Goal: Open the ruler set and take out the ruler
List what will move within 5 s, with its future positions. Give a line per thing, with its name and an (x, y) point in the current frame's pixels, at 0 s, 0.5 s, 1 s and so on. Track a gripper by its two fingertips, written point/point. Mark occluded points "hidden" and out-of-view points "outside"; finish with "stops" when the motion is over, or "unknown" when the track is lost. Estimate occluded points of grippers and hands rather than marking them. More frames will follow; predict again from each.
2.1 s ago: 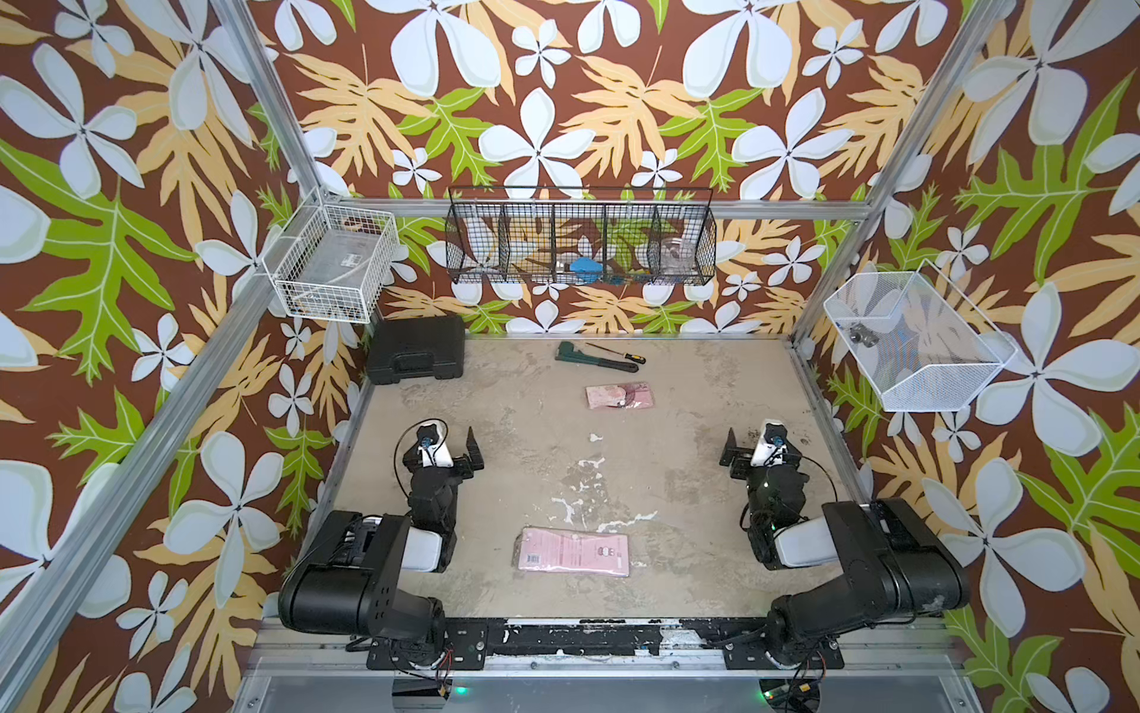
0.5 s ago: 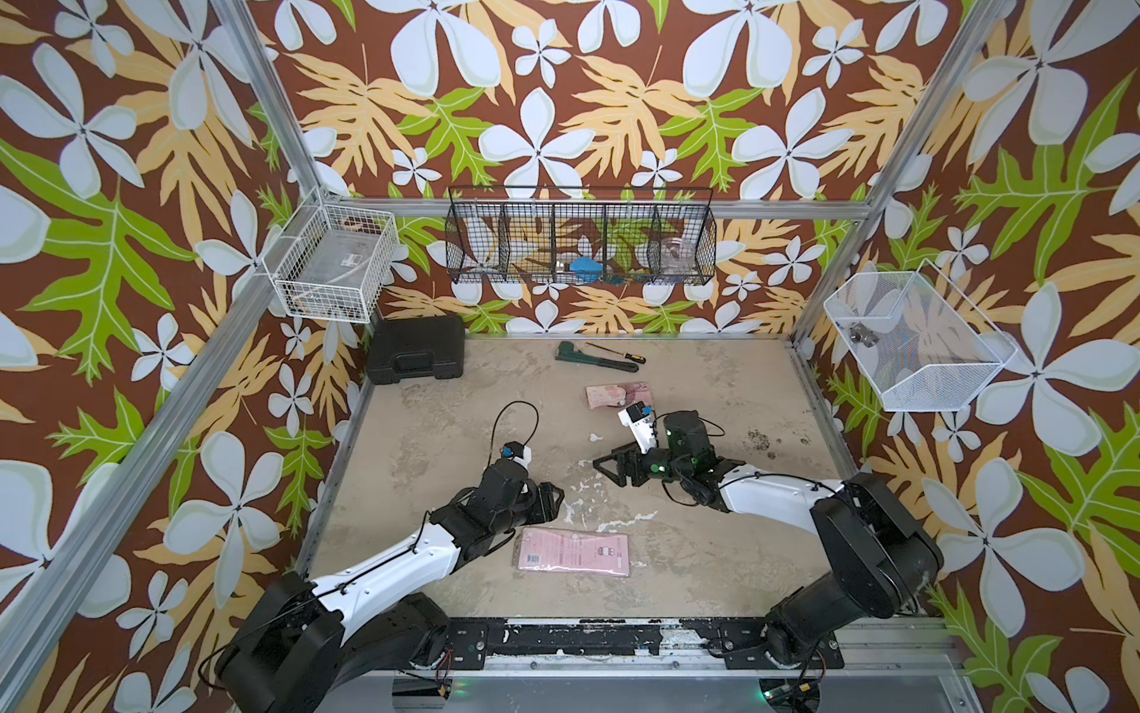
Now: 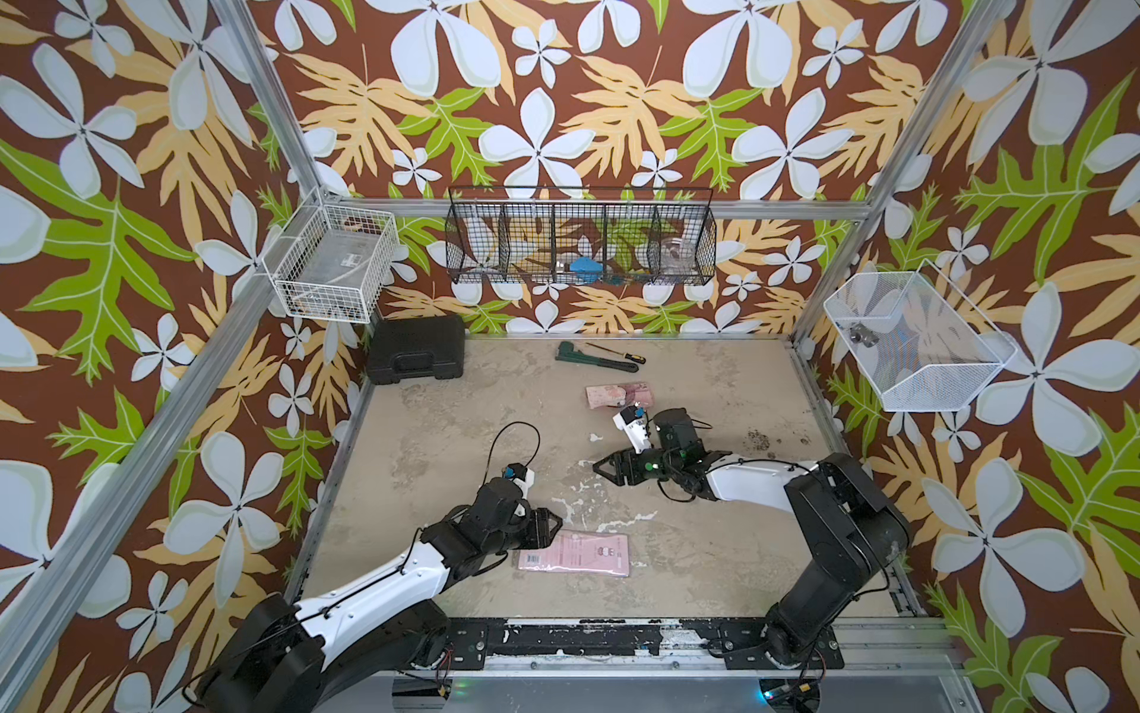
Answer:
pink ruler set pouch: (572, 551) (573, 551) (580, 554) (590, 558) (590, 558) (582, 553) (571, 544) (568, 542) (564, 525) (559, 505) (562, 458)
robot's left gripper: (541, 525)/(562, 524) (550, 557)/(566, 558) (550, 570)/(567, 570) (550, 517)/(566, 517) (542, 539)/(565, 538) (561, 538)/(576, 539) (547, 520)/(561, 520) (540, 514)/(558, 512) (553, 530)/(565, 529) (554, 510)/(557, 510) (558, 448)/(561, 448)
robot's right gripper: (594, 468)/(610, 462) (595, 489)/(610, 482) (596, 496)/(610, 489) (597, 494)/(610, 490) (600, 520)/(611, 519) (597, 546)/(603, 544) (593, 525)/(593, 525) (593, 521)/(598, 521) (582, 537)/(586, 536) (591, 506)/(600, 505) (582, 460)/(600, 452)

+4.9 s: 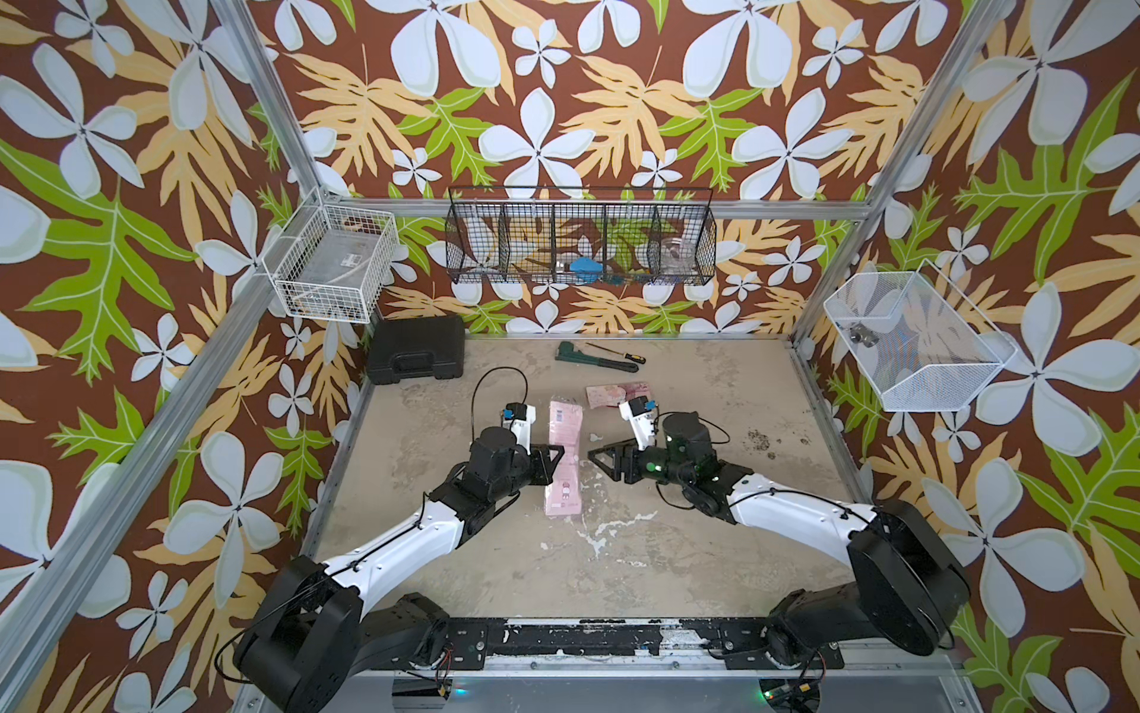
pink ruler set pouch: (563, 458) (559, 460) (556, 462) (563, 460) (567, 466) (570, 477) (576, 486) (580, 485) (579, 478) (576, 477) (570, 472)
robot's left gripper: (559, 450)/(563, 450) (555, 452)/(558, 452) (553, 454)/(557, 454) (557, 453)/(560, 453) (561, 459)/(564, 459) (558, 468)/(568, 468) (543, 470)/(569, 469) (561, 473)/(586, 476) (568, 477)/(573, 478) (560, 468)/(561, 469) (563, 466)/(564, 467)
robot's right gripper: (590, 455)/(605, 450) (565, 461)/(584, 453) (564, 466)/(570, 464) (572, 464)/(573, 464) (588, 467)/(589, 466) (589, 484)/(590, 484) (593, 487)/(593, 487) (593, 483)/(593, 483) (595, 481)/(595, 481) (595, 479)/(595, 479) (585, 475)/(586, 475)

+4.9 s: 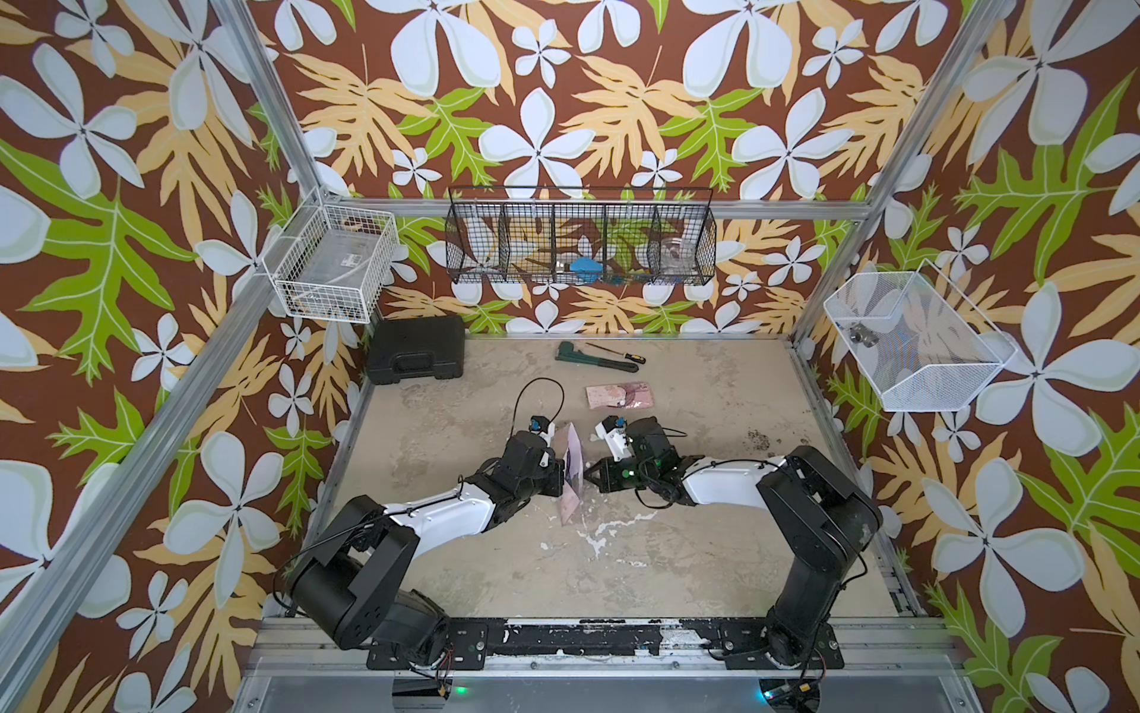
pink ruler set pouch: (570, 472) (570, 472) (570, 474) (571, 474) (573, 474) (570, 474) (566, 474) (556, 475) stops
translucent pink protractor: hidden hidden hidden hidden hidden (575, 451) (576, 449) (582, 455) (591, 466) stops
robot's left gripper: (560, 467)/(561, 467) (566, 466)/(567, 466) (567, 467)/(567, 467) (568, 467)/(569, 468) (567, 468)/(567, 468) (563, 469)/(564, 469) (557, 466)/(558, 466) (549, 468)/(550, 468) stops
robot's right gripper: (584, 476)/(585, 476) (597, 463)/(606, 461) (581, 461)/(589, 459) (574, 459)/(582, 458) (582, 455)/(583, 455) (585, 449)/(585, 449) (591, 449)/(591, 449) (591, 447)/(592, 447) (608, 448)/(608, 448) (601, 447)/(602, 447) (580, 443)/(586, 442)

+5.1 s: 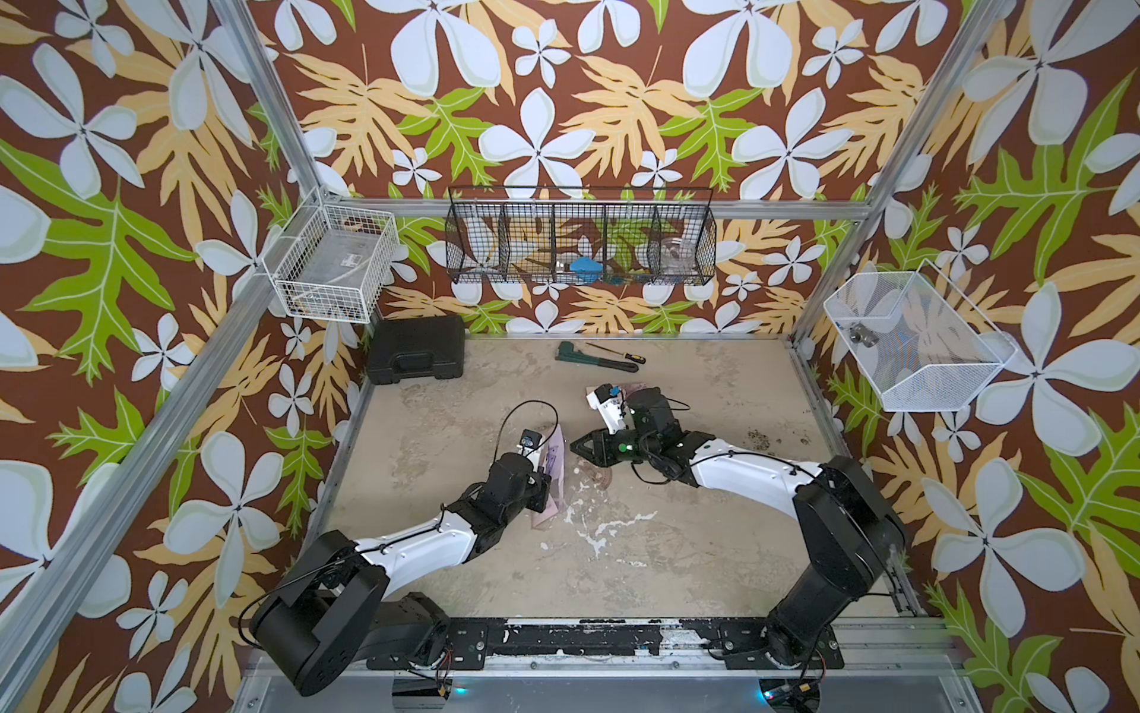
robot's right gripper: (570, 448)/(577, 446) (554, 457)/(561, 456) (555, 460)/(561, 460) (558, 454)/(559, 454) (567, 448)/(568, 448) (567, 452)/(568, 452) (562, 456)/(563, 455) (558, 460)/(562, 460) (559, 471)/(565, 470) (559, 472)/(567, 470) (559, 462)/(568, 460)

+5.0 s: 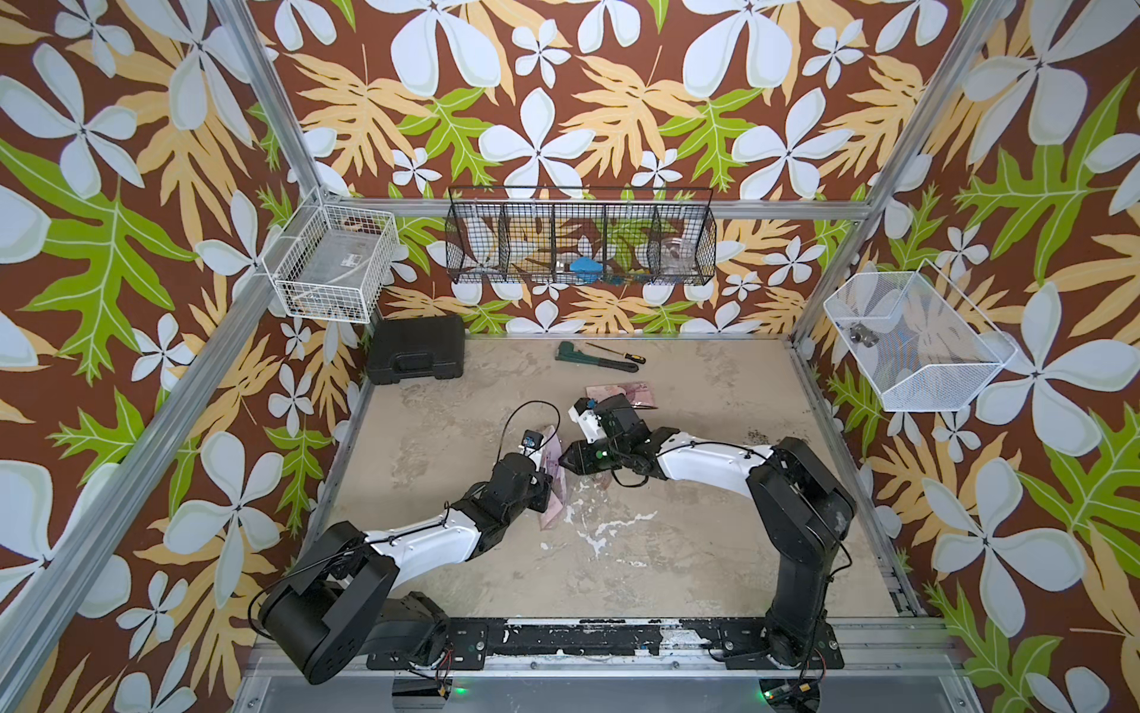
translucent pink protractor: (593, 469) (593, 469) (593, 469) (593, 469) (593, 469) (591, 469) (573, 469) (570, 469) (570, 469) (570, 469) hidden
translucent pink triangle ruler: hidden hidden hidden (558, 462) (595, 446) (632, 464) (604, 468) stops
robot's right gripper: (559, 462)/(568, 460) (554, 468)/(562, 466) (552, 471)/(557, 470) (558, 459)/(559, 459) (595, 436)/(596, 436) (638, 457)/(638, 457) (604, 464)/(604, 465) (613, 458)/(615, 459) (607, 439)/(624, 441) (556, 454)/(560, 453) (549, 474)/(555, 472)

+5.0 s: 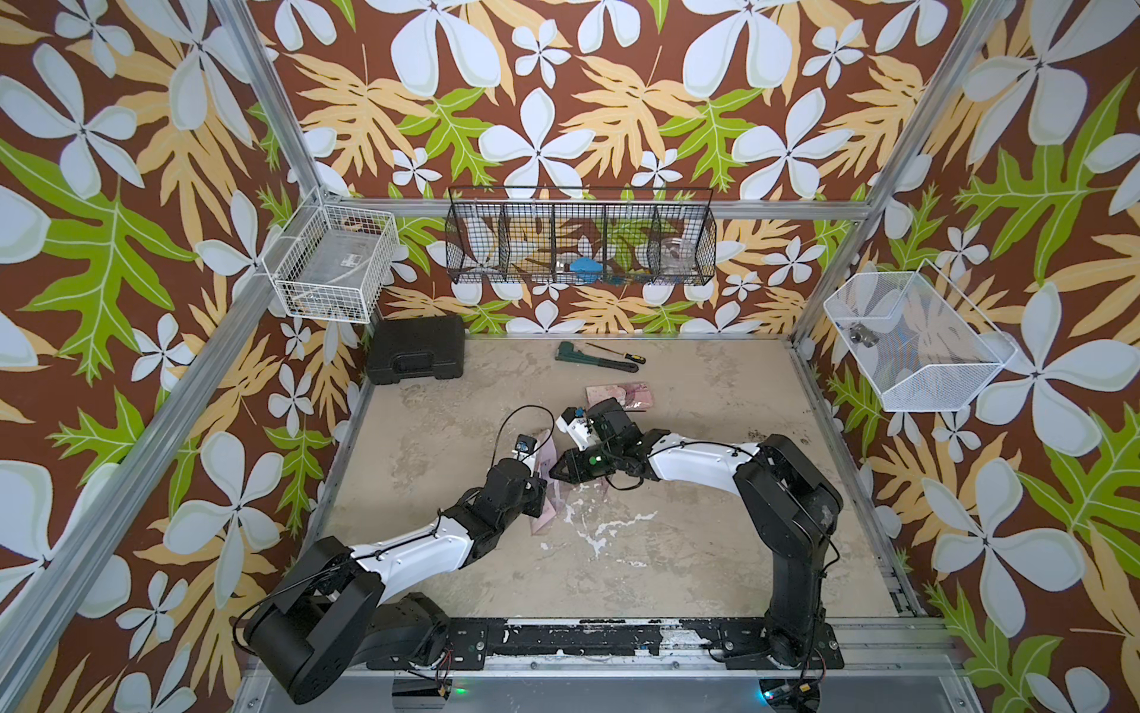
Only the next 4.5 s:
clear straight ruler: hidden hidden hidden (560, 470) (588, 472) (603, 515) (589, 526) stops
robot's right gripper: (550, 475)/(555, 473) (546, 479)/(553, 478) (549, 470)/(550, 470) (560, 463)/(561, 463) (606, 446)/(607, 446) (605, 511)/(605, 511) (598, 506)/(609, 509) (594, 473)/(603, 473) (550, 461)/(557, 460) (543, 467)/(550, 466)

